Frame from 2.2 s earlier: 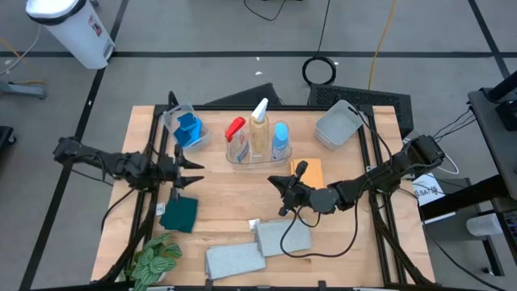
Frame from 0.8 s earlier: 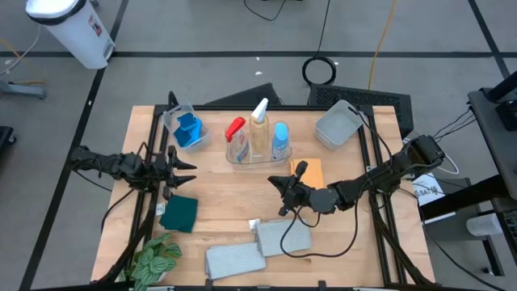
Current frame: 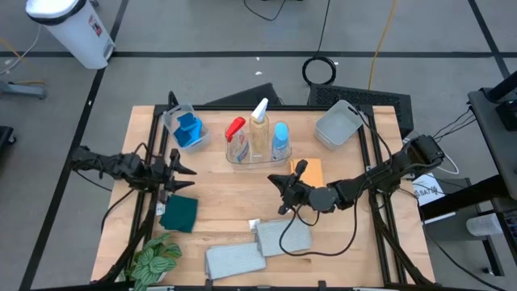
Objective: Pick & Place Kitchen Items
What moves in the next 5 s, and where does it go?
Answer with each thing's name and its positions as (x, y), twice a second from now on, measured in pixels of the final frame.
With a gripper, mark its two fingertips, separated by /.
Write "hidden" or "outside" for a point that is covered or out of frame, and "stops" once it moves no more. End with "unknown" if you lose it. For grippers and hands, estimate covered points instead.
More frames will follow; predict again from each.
robot's right gripper: (269, 175)/(269, 175) (269, 175)/(269, 175) (269, 175)/(269, 175) (270, 177)/(270, 177) (269, 177)/(270, 177) (271, 177)/(271, 177) (273, 177)/(273, 177) (277, 159)/(278, 158) (293, 163)/(296, 151) (297, 165)/(298, 154) (302, 173)/(302, 165)

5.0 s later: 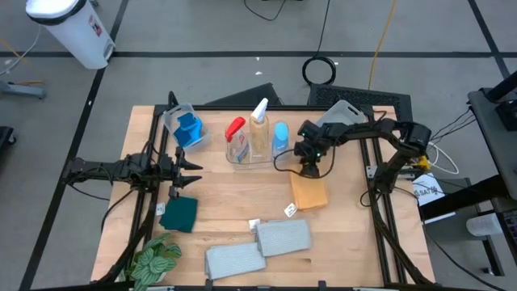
orange folded cloth: (309, 187) (309, 188) (314, 171) (322, 148) (328, 131) (332, 126) (335, 124) (337, 123) stops
robot's right gripper: (302, 173)/(302, 165) (302, 168)/(302, 168) (311, 155)/(311, 155) (325, 133)/(325, 133) (339, 115)/(339, 115) (346, 108)/(346, 108) (344, 105)/(344, 105) (347, 106)/(347, 105) (342, 106)/(343, 106) (341, 107)/(343, 105) (333, 106)/(341, 98)

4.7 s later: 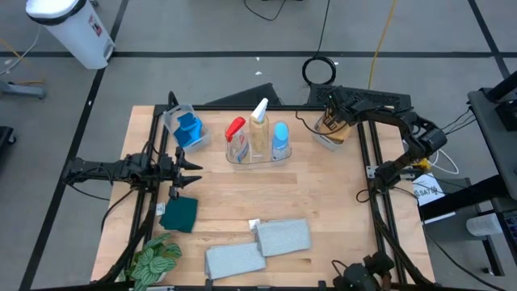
gray folded cloth with white tag: (284, 237) (284, 237) (284, 237) (284, 237) (284, 235) (284, 228) (284, 220) (277, 195) stops
robot's right gripper: (338, 109)/(343, 104) (330, 102)/(339, 95) (305, 124)/(312, 114) (286, 181)/(287, 169) (283, 232)/(279, 222) (282, 233)/(281, 233) (297, 212)/(297, 212) (277, 185)/(277, 185) (286, 183)/(289, 174) (298, 185)/(307, 176) (291, 192)/(298, 185)

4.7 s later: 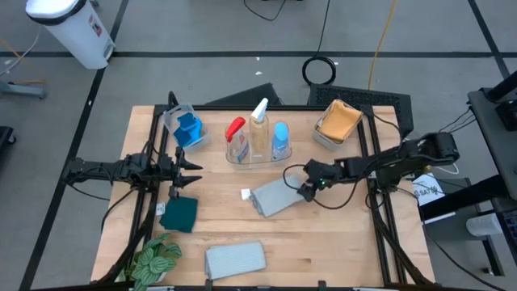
gray folded cloth with white tag: (277, 195) (276, 196) (275, 196) (275, 196) (276, 195) (276, 192) (289, 188) (306, 174) (316, 158) (319, 140) (325, 132)
robot's right gripper: (296, 189)/(304, 181) (288, 194)/(294, 186) (290, 191)/(294, 187) (292, 189)/(293, 188) (292, 186)/(292, 186) (291, 184)/(291, 184) (294, 184)/(294, 184) (309, 174)/(309, 173) (320, 154)/(320, 154) (328, 128)/(328, 128) (341, 113)/(341, 113)

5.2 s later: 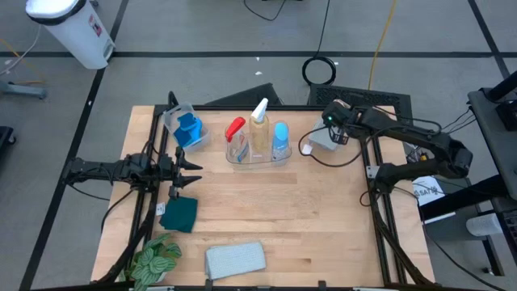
gray folded cloth with white tag: (326, 132) (329, 128) (330, 127) (331, 126) (333, 124) stops
robot's right gripper: (343, 112)/(343, 112) (345, 111)/(345, 111) (351, 107)/(351, 107) (346, 107)/(346, 107) (349, 111)/(350, 110) (348, 109)/(354, 102) (339, 108)/(347, 103) (345, 107)/(345, 107) (336, 117)/(336, 117) (336, 110)/(336, 110) (316, 119)/(316, 119)

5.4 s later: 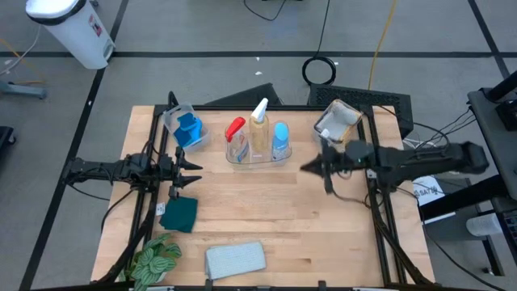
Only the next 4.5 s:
dark green folded cloth: (179, 213) (179, 213) (179, 213) (184, 217) (189, 220) (220, 213) (225, 212) (233, 211) (254, 207) (267, 205)
robot's left gripper: (203, 169)/(202, 178) (202, 170)/(200, 177) (200, 189)/(200, 191) (186, 210)/(186, 210) (182, 218)/(182, 218) (237, 199)/(237, 199) (232, 207)/(232, 208) (226, 216)/(226, 216) (267, 208)/(267, 208) (264, 195)/(263, 201)
robot's right gripper: (301, 163)/(301, 163) (303, 191)/(303, 191) (301, 184)/(301, 184) (301, 184)/(301, 184) (301, 184)/(301, 184) (301, 184)/(301, 184) (301, 184)/(301, 184) (300, 184)/(300, 184) (298, 186)/(298, 186) (281, 211)/(278, 200)

